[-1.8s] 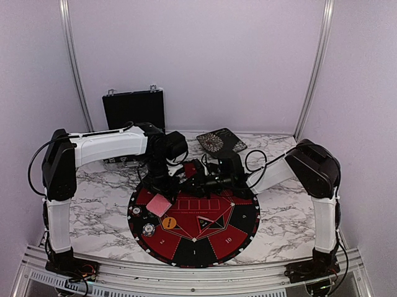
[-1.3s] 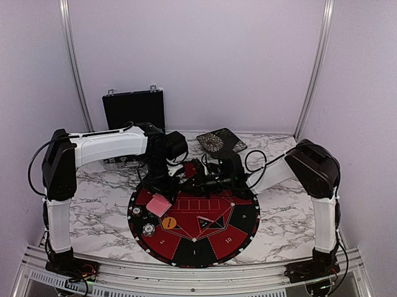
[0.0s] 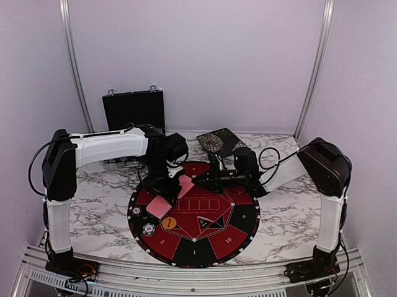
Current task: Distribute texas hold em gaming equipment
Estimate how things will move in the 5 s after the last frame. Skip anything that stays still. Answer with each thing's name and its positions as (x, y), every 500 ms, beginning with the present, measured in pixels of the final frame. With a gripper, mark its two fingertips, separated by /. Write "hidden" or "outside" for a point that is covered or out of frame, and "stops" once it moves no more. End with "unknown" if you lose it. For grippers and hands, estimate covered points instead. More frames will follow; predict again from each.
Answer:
red-backed card deck: (161, 205) (161, 205) (161, 206) (163, 206) (163, 205) (167, 206) (172, 211) stops
red-backed playing card: (182, 188) (195, 184) (231, 190) (240, 194) (241, 197) (241, 197) (241, 197) (241, 197) (241, 197) hidden hidden
red-backed playing card: (161, 204) (161, 205) (161, 205) (163, 205) (163, 205) (167, 206) (172, 210) stops
robot's left gripper: (159, 198)/(173, 206) (159, 199)/(173, 207) (159, 200)/(173, 207) (160, 201)/(174, 208) (161, 200)/(175, 207) (165, 200)/(179, 207) (170, 205)/(185, 213) stops
robot's right gripper: (193, 181)/(193, 181) (206, 178)/(206, 178) (243, 185)/(243, 185) (251, 189)/(251, 190) (252, 183)/(257, 192) (222, 179)/(226, 189) (201, 189)/(204, 199) (192, 194)/(194, 204) (186, 196)/(189, 205) (182, 198)/(184, 206) (181, 202)/(183, 207)

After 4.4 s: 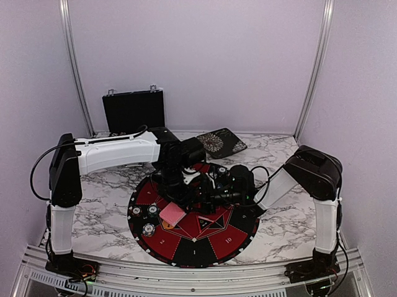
robot's left gripper: (174, 204)/(188, 213) (173, 204)/(187, 212) (172, 202)/(186, 211) (167, 201)/(184, 212) (165, 205)/(184, 218) (170, 207)/(184, 217) stops
robot's right gripper: (182, 198)/(185, 206) (181, 201)/(183, 207) (181, 201)/(182, 204) (182, 200)/(183, 202) (183, 199)/(184, 201) (184, 197)/(184, 200) (184, 195)/(185, 200) (183, 196)/(185, 202) (184, 196)/(187, 200) stops

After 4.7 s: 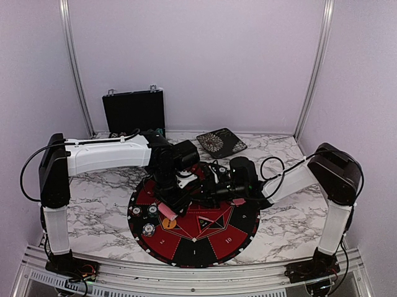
red-backed playing card: (176, 204) (176, 204) (177, 203) (179, 202) (179, 202) (179, 202) (179, 202) (181, 201) (182, 200) (184, 199) (191, 195)
robot's right gripper: (185, 195)/(188, 199) (187, 194)/(189, 198) (188, 195)/(190, 198) (190, 195)/(192, 197) (188, 193)/(191, 198) (186, 196)/(188, 199) (187, 196)/(188, 198) (189, 193)/(190, 195) (192, 194)/(192, 195) (194, 193)/(194, 193) (201, 189)/(201, 189)

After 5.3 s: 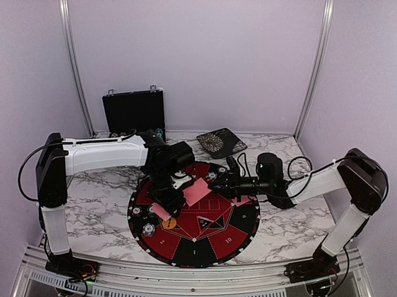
red-backed card deck: (167, 206) (163, 204) (157, 199) (153, 197) (153, 197) (153, 197) (156, 198) (162, 199) (165, 200) stops
red-backed playing card: (196, 192) (202, 191) (192, 217) (174, 237) (169, 244) stops
red-backed playing card: (167, 205) (163, 203) (157, 199) (153, 196) (153, 196) (153, 196) (156, 197) (162, 199) (165, 199) stops
robot's left gripper: (164, 206)/(177, 216) (160, 204)/(172, 214) (153, 198)/(166, 207) (149, 197)/(162, 205) (149, 196)/(162, 205) (150, 197)/(163, 205) (153, 199)/(165, 208) (160, 199)/(172, 209) (163, 199)/(175, 209) stops
robot's right gripper: (209, 186)/(209, 186) (216, 184)/(216, 184) (205, 208)/(205, 208) (181, 231)/(181, 231) (175, 232)/(180, 234) (177, 214)/(188, 214) (193, 185)/(200, 192) (186, 183)/(192, 191) (180, 186)/(185, 195) (175, 189)/(180, 198) (173, 193)/(178, 200)

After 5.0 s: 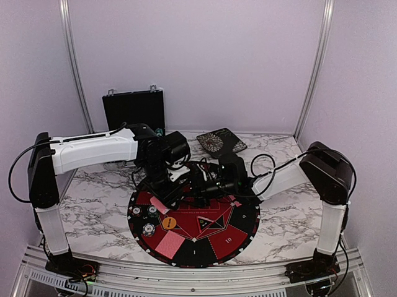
red-backed playing card: (166, 199) (166, 199) (167, 198) (168, 197) (169, 196) (171, 195) (172, 194) stops
robot's right gripper: (173, 193)/(178, 201) (174, 191)/(178, 198) (177, 189)/(181, 195) (179, 188)/(183, 194) (181, 187)/(184, 192) (182, 186)/(184, 190) (183, 187)/(185, 190) (186, 187)/(186, 187) (187, 185)/(187, 185) (186, 184)/(188, 186) (185, 188)/(186, 190)

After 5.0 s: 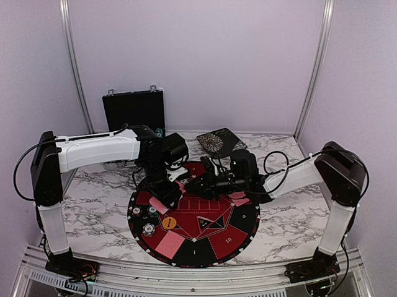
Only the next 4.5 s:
red-backed card deck: (165, 200) (164, 201) (160, 202) (153, 200) (146, 197) (145, 195) stops
red-backed playing card: (172, 192) (172, 193) (175, 191) (182, 183) (182, 174) (165, 177) (156, 186) (156, 189) (156, 189) hidden
robot's left gripper: (162, 199)/(174, 209) (162, 199)/(174, 209) (158, 203)/(170, 213) (147, 201)/(160, 209) (142, 197)/(156, 204) (141, 194)/(154, 201) stops
robot's right gripper: (185, 188)/(186, 191) (183, 190)/(184, 191) (187, 186)/(187, 186) (196, 179)/(196, 179) (192, 167)/(192, 167) (175, 172)/(175, 172) (163, 183)/(163, 183) (163, 184)/(167, 187) (163, 183)/(169, 186) (156, 185)/(162, 188)

